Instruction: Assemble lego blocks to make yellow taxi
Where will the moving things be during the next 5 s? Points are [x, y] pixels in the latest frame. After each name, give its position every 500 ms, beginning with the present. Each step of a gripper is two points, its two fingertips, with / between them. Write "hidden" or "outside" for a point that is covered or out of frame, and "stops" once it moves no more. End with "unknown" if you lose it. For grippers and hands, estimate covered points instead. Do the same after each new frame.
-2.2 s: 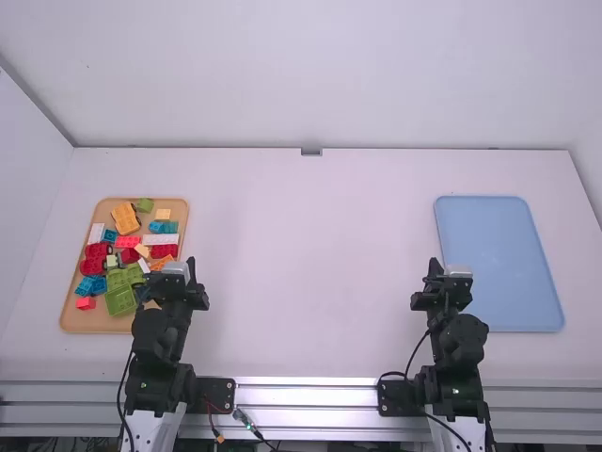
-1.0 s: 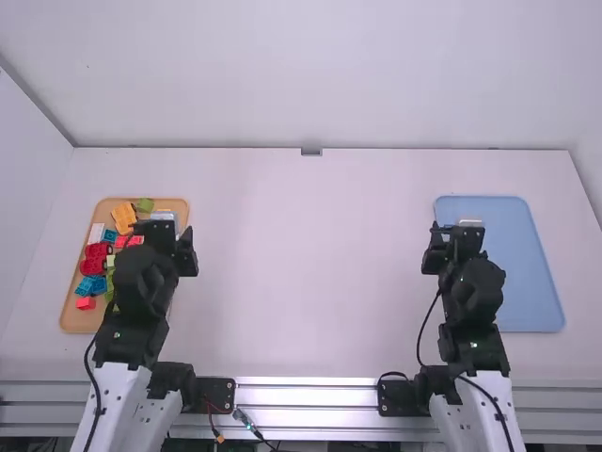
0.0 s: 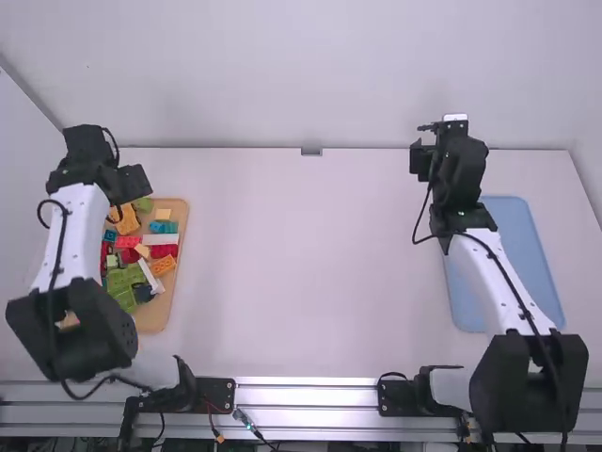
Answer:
yellow wheeled lego car base: [125, 218] [125, 218] [125, 218] [125, 218] [127, 219] [145, 214] [228, 201] [266, 240] [305, 280] [301, 282] [298, 283]
robot's left gripper: [102, 199]/[140, 185] [90, 221]/[126, 205] [106, 226]/[135, 213] [111, 225]/[138, 215] [119, 230]/[139, 222] [120, 224]/[138, 218] [239, 224]/[250, 240] [295, 260]/[295, 280] [296, 270]/[296, 290] [290, 267]/[290, 303] [260, 196]/[284, 227]
robot's right gripper: [420, 140]/[464, 136] [411, 133]/[457, 127] stops

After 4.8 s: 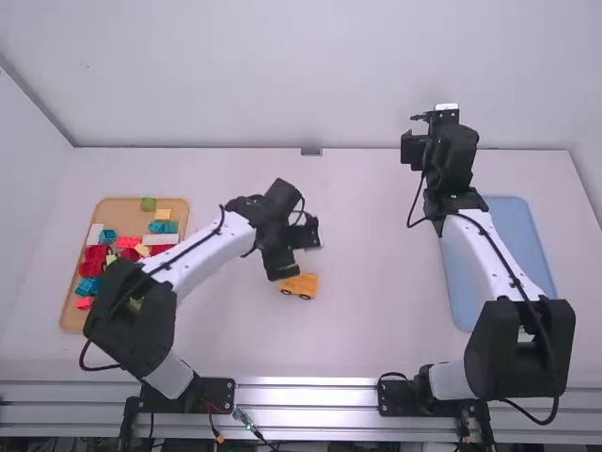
robot's left gripper: [283, 235]/[292, 272] [178, 186]/[218, 185] [117, 245]/[144, 223] [133, 252]/[149, 238] [136, 252]/[148, 241] [140, 257]/[151, 249] [139, 261]/[151, 252] [134, 266]/[152, 251] [142, 262]/[151, 255] [147, 257]/[149, 255] [144, 214]/[149, 211]
robot's right gripper: [411, 131]/[456, 127] [411, 131]/[456, 127] [404, 131]/[449, 127] [399, 132]/[443, 126] [398, 132]/[443, 126] [398, 131]/[443, 125] [392, 129]/[437, 123] [391, 129]/[436, 122] [391, 127]/[436, 121] [390, 127]/[435, 121] [379, 129]/[422, 122]

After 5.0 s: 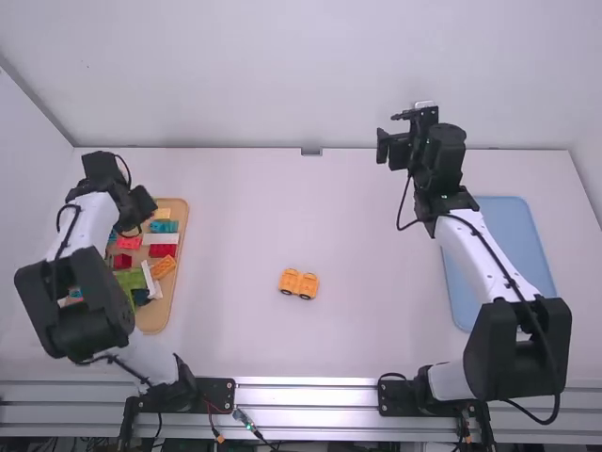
pale yellow lego brick: hidden hidden hidden hidden hidden hidden hidden hidden [319, 198] [314, 203] [308, 207]
robot's left gripper: [144, 214]/[149, 211] [258, 178]/[263, 181] [298, 187]/[301, 191] [295, 197]/[299, 202] [302, 201]/[306, 206] [306, 202]/[309, 206] [304, 203]/[308, 207] [295, 202]/[320, 229] [283, 183]/[299, 211] [300, 198]/[304, 229] [303, 201]/[304, 225]
robot's right gripper: [379, 129]/[422, 122] [353, 161]/[375, 152] [331, 188]/[339, 182] [305, 201]/[314, 192] [302, 202]/[311, 194] [301, 201]/[310, 195] [300, 201]/[305, 198] [311, 194]/[316, 191] [315, 197]/[318, 190] [304, 206]/[306, 196] [305, 212]/[305, 201]

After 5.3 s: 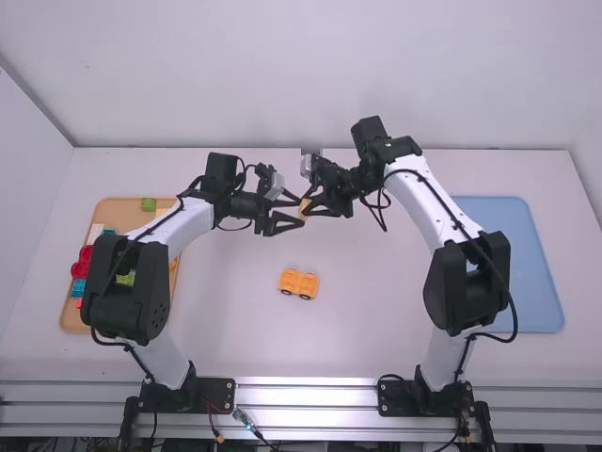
pale yellow lego brick: [305, 209] [303, 209] [302, 203] [306, 183] [306, 178] [306, 173] [306, 170] [313, 177] [332, 196] [345, 235] [352, 277]
robot's left gripper: [303, 203]/[304, 223] [307, 209]/[307, 222] [307, 208]/[308, 218] [312, 178]/[312, 189] [312, 168]/[312, 178] [311, 168]/[312, 177] [311, 165]/[312, 178] [298, 176]/[306, 201] [261, 177]/[278, 198] [253, 173]/[274, 193] [253, 172]/[273, 191]
robot's right gripper: [303, 212]/[303, 202] [301, 213]/[301, 203] [298, 211]/[298, 190] [310, 189]/[310, 166] [311, 169]/[310, 154] [301, 173]/[300, 159] [301, 170]/[301, 161] [304, 170]/[309, 162] [333, 186]/[340, 180] [340, 249]/[346, 243] [340, 278]/[344, 270]

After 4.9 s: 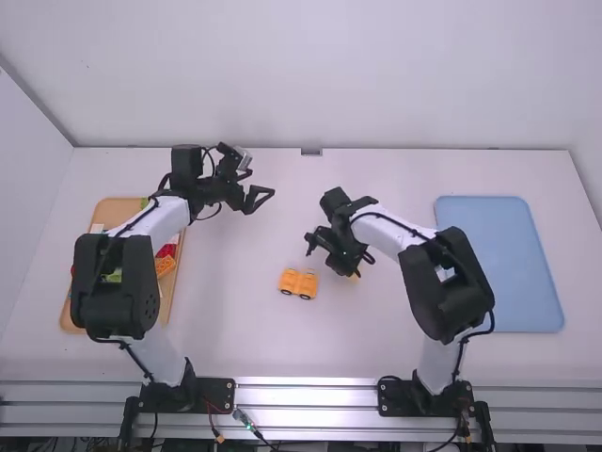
pale yellow lego brick: [352, 274] [353, 288] [350, 290] [350, 290] [350, 290] [350, 290] [349, 289] [349, 288] [349, 282] [343, 272] [333, 268]
robot's left gripper: [253, 172]/[273, 191] [253, 172]/[273, 191] [253, 173]/[274, 192] [270, 199]/[278, 229] [308, 244]/[298, 282] [302, 249]/[294, 286] [303, 242]/[297, 278] [303, 242]/[297, 278] [301, 246]/[296, 282] [301, 261]/[295, 297] [301, 270]/[298, 296]
robot's right gripper: [340, 272]/[344, 264] [343, 289]/[346, 280] [336, 283]/[349, 251] [347, 267]/[364, 233] [347, 295]/[359, 260] [349, 303]/[361, 271] [342, 303]/[350, 271] [346, 295]/[352, 275] [346, 291]/[348, 281] [342, 280]/[345, 269] [329, 278]/[331, 268]

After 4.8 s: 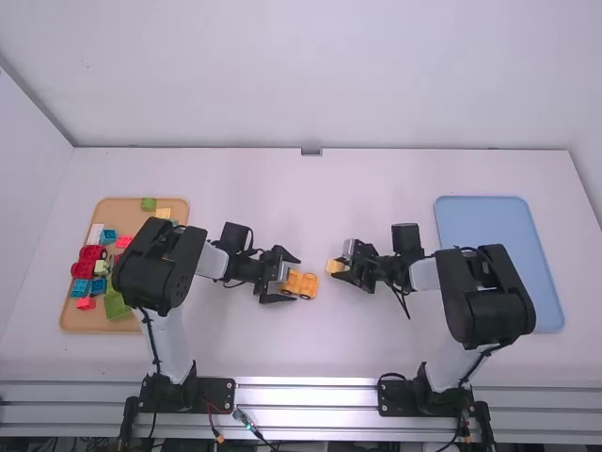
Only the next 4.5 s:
yellow wheeled lego car base: [298, 283] [302, 282] [311, 274] stops
pale yellow lego brick: [335, 266] [329, 269] [326, 266] [321, 267] [319, 267] stops
robot's left gripper: [301, 264]/[296, 299] [304, 272]/[301, 293] [312, 263]/[312, 284] stops
robot's right gripper: [332, 274]/[333, 263] [327, 277]/[329, 266] [325, 273]/[326, 262] [321, 275]/[321, 264] stops

